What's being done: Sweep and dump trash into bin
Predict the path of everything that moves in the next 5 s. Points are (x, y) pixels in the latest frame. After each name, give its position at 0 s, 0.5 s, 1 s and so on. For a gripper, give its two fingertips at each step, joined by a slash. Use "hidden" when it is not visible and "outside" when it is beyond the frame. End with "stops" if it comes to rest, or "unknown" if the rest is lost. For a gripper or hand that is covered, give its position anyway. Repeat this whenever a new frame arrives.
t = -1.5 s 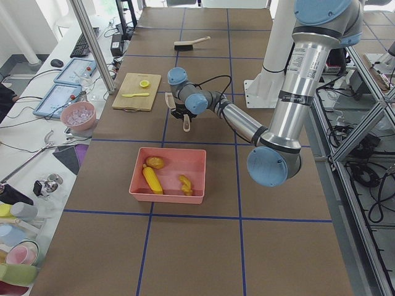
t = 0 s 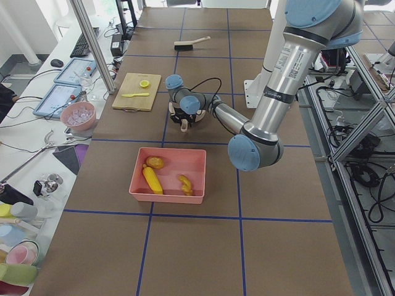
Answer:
robot's left gripper: (183, 127)/(190, 126) (173, 123)/(188, 123) (159, 118)/(176, 116) (145, 123)/(161, 114) (153, 135)/(163, 122) (166, 184)/(170, 164) (171, 207)/(172, 186) (177, 221)/(178, 199) (176, 224)/(178, 202) (177, 222)/(177, 200) (177, 221)/(177, 199)

